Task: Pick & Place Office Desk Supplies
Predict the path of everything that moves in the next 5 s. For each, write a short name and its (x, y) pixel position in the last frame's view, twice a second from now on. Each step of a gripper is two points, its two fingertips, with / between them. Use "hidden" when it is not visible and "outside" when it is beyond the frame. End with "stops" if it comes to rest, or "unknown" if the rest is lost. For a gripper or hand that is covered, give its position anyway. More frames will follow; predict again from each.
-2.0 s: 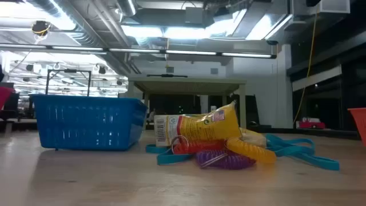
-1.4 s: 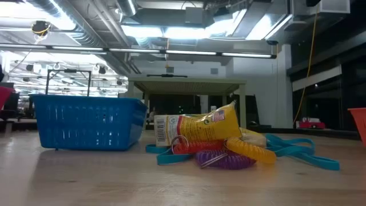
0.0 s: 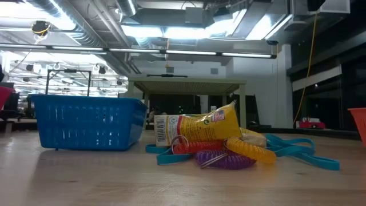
left gripper: outside outside outside outside (111, 33)/(116, 32) (163, 70)/(169, 68) (208, 105)/(215, 102) (203, 125)/(212, 121) (213, 126)/(219, 122) (203, 136)/(209, 133) (218, 126)/(223, 122)
right gripper: (309, 10)/(313, 10) outside outside (281, 3)/(285, 3) outside outside (260, 13)/(262, 16) stops

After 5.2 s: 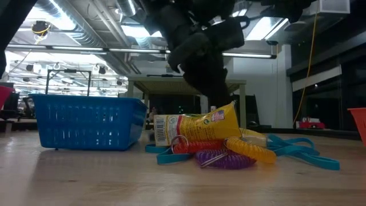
yellow glue tube: (236, 137) (236, 137) (237, 136) (227, 116) (211, 84) (179, 63) (132, 74) (107, 103) (101, 116) stops
left gripper: (228, 119)/(232, 115) (214, 132)/(221, 127) (211, 139)/(217, 134) (205, 122)/(209, 118) (191, 93)/(196, 88) (161, 75)/(167, 68) (115, 86)/(122, 81) (97, 106)/(106, 102) (114, 99)/(120, 97) (145, 107)/(154, 101) (166, 122)/(180, 113)

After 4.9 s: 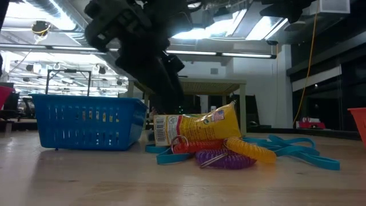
yellow glue tube with barcode: (197, 126) (197, 126) (197, 126) (197, 126) (197, 126) (197, 126) (197, 126) (197, 126) (198, 126) (199, 123) (193, 101)
yellow glue tube: (101, 116) (94, 117) (89, 117) (89, 117) (86, 119) stops
yellow glue tube: (181, 132) (181, 132) (183, 127) (168, 88) (119, 85) (86, 109) (81, 114) stops
blue plastic basket: (89, 122) (82, 122) (77, 121) stops
left gripper: (170, 116)/(182, 106) (161, 133)/(174, 127) (163, 132)/(170, 129) (149, 92)/(155, 88) (102, 89)/(109, 85) (78, 106)/(87, 103) (112, 106)/(121, 102) (167, 104)/(177, 100) (171, 123)/(186, 116) (164, 138)/(175, 130) (162, 105)/(171, 97)

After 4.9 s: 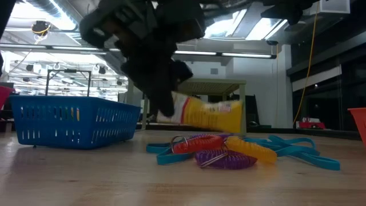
yellow glue tube with barcode: (200, 113) (163, 53) (130, 58) (99, 81) (73, 101) (72, 115) stops
left gripper: (169, 117)/(177, 108) (136, 58)/(148, 50) (108, 57)/(122, 52) (81, 72)/(97, 67) (71, 80)/(87, 76) (130, 60)/(136, 57) (178, 69)/(182, 65) (196, 88)/(199, 84) (188, 88)/(191, 85) (169, 66)/(172, 62) (141, 84)/(144, 81)
right gripper: (261, 14)/(263, 17) (261, 15)/(263, 18) (261, 15)/(263, 18) (261, 16)/(263, 19) (261, 16)/(263, 19) (259, 16)/(262, 18) (250, 26)/(252, 29) (247, 54)/(250, 57) (249, 82)/(252, 85) (254, 110)/(259, 113) (248, 131)/(259, 133)

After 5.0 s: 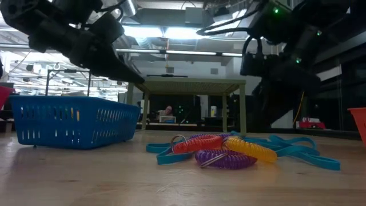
teal rubber band: (248, 138) (248, 138) (248, 138) (274, 112) (307, 81) (363, 77) hidden hidden hidden hidden hidden
right gripper: (248, 131)/(259, 133) (248, 135)/(255, 137) (248, 140)/(252, 142) (273, 114)/(278, 115) (306, 80)/(310, 82) (361, 76)/(365, 78) outside outside outside (297, 123)/(306, 125) (296, 136)/(308, 138)

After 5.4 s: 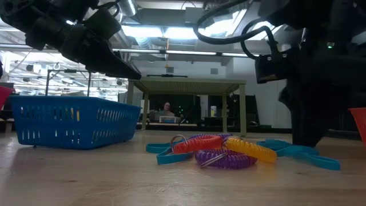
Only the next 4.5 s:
teal rubber band: (291, 145) (293, 145) (297, 140) (308, 100) (356, 84) hidden hidden hidden hidden hidden
right gripper: (295, 147)/(309, 149) (304, 148)/(311, 149) (304, 142)/(311, 144) (306, 93)/(311, 95) (353, 76)/(358, 78) outside outside outside (270, 107)/(276, 110) (272, 144)/(277, 146)

